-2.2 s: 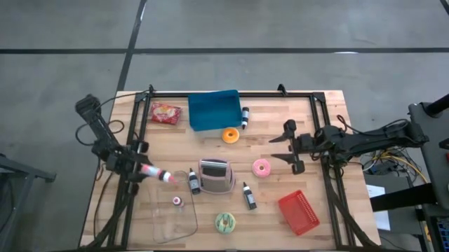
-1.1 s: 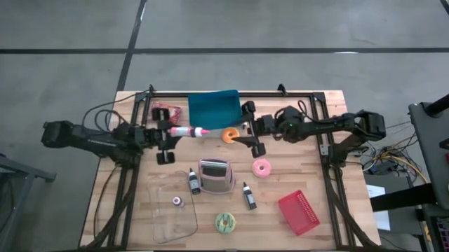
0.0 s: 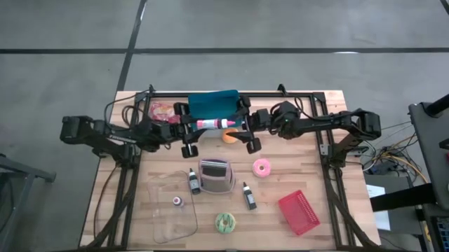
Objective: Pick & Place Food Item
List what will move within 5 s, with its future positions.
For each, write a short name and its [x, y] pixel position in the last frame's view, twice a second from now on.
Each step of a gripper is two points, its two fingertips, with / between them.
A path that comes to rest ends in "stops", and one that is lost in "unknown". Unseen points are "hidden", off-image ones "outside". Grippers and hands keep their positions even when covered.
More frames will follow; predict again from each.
pink-capped paint bottle: [214, 124] [216, 124] [216, 124] [215, 123] [216, 120] [221, 119] [221, 120] [217, 120] [214, 120] [212, 121] [201, 123]
robot's left gripper: [205, 121]/[206, 128] [205, 120]/[207, 127] [207, 120]/[208, 128] [206, 120]/[208, 127] [206, 118]/[208, 129] [202, 118]/[204, 129] [206, 119]/[208, 129] [209, 117]/[211, 127] [212, 118]/[213, 127] [213, 119]/[214, 123] [213, 116]/[214, 120]
robot's right gripper: [227, 132]/[224, 119] [223, 130]/[221, 118] [218, 129]/[217, 121] [215, 128]/[214, 121] [215, 125]/[214, 118] [220, 126]/[219, 120] [223, 125]/[223, 119] [218, 124]/[217, 118] [213, 127]/[212, 121] [213, 126]/[212, 120] [213, 126]/[210, 112]

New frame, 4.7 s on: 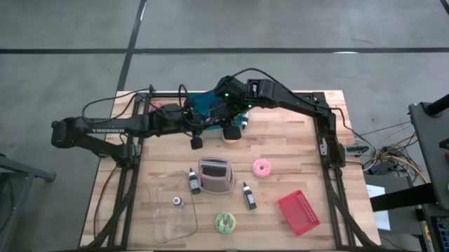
pink-capped paint bottle: [210, 121] [195, 125] [180, 129] [175, 153] [170, 173] [168, 177] stops
robot's left gripper: [214, 118]/[215, 122] [206, 117]/[207, 121] [186, 130]/[187, 134] [182, 157]/[181, 161] [176, 173]/[175, 177] [174, 177]/[173, 181] [175, 176]/[173, 181] [175, 176]/[173, 181] [175, 176]/[173, 181] [175, 177]/[173, 181] [174, 181]/[172, 185]
robot's right gripper: [213, 125]/[212, 119] [214, 127]/[211, 113] [213, 139]/[209, 127] [222, 157]/[214, 146] [247, 158]/[239, 146] [259, 162]/[253, 150] [264, 160]/[259, 148] [279, 163]/[273, 151] [282, 164]/[277, 153] stops

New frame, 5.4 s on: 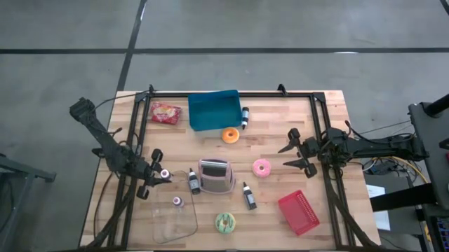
pink-capped paint bottle: [166, 174] [161, 175] [161, 187] [161, 194] [162, 195] [162, 195] [158, 200] [163, 198] [168, 197] [174, 196] [176, 196]
robot's left gripper: [173, 177]/[171, 181] [168, 179]/[167, 183] [164, 196]/[161, 200] [164, 200]/[162, 204] [164, 201]/[162, 204] [164, 200]/[161, 205] [161, 200]/[158, 204] [159, 195]/[157, 199] [163, 189]/[162, 193] [165, 191]/[164, 195] [167, 194]/[166, 198]

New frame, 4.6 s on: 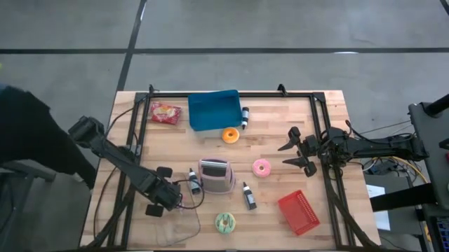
robot's left gripper: [165, 192]/[164, 196] [167, 194]/[166, 198] [168, 195]/[167, 199] [169, 194]/[167, 202] [174, 189]/[172, 199] [182, 183]/[180, 193] [183, 182]/[180, 193] [174, 181]/[170, 191] [172, 180]/[167, 190] [177, 169]/[174, 179] [180, 155]/[180, 165]
robot's right gripper: [282, 161]/[278, 151] [282, 161]/[278, 151] [282, 161]/[278, 151] [282, 161]/[278, 151] [282, 161]/[278, 151] [282, 161]/[278, 151] [282, 162]/[278, 151] [283, 162]/[278, 152] [288, 170]/[281, 160] [281, 169]/[275, 159] [271, 165]/[264, 155]

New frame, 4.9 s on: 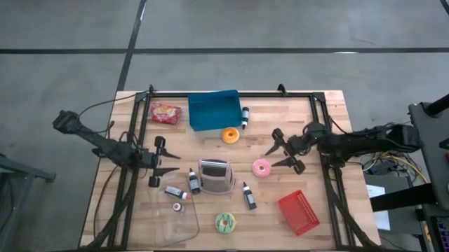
robot's left gripper: [181, 159]/[179, 168] [181, 157]/[180, 167] [182, 153]/[182, 163] [184, 148]/[186, 157] stops
robot's right gripper: [271, 165]/[265, 155] [280, 158]/[272, 149] [282, 148]/[278, 137] [280, 144]/[278, 134] [280, 144]/[277, 135] [279, 147]/[276, 138] [278, 153]/[274, 144] [272, 154]/[270, 145] [260, 166]/[259, 158] [260, 166]/[260, 157] [262, 165]/[263, 156]

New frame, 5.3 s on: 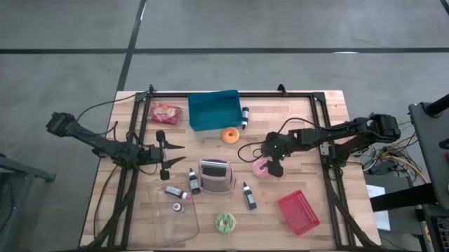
pink frosted donut: [261, 168] [261, 168] [260, 168] [259, 169] [258, 171] [262, 173] [283, 182] [289, 191] [292, 199] [294, 206] [296, 211]
robot's right gripper: [263, 166]/[263, 158] [263, 165]/[264, 157] [261, 168]/[262, 160] [260, 164]/[260, 164] [254, 158]/[254, 158] [261, 168]/[261, 168] [280, 180]/[280, 180] [287, 188]/[287, 188] [293, 199]/[293, 199] [294, 210]/[294, 209] [297, 207]/[297, 206]

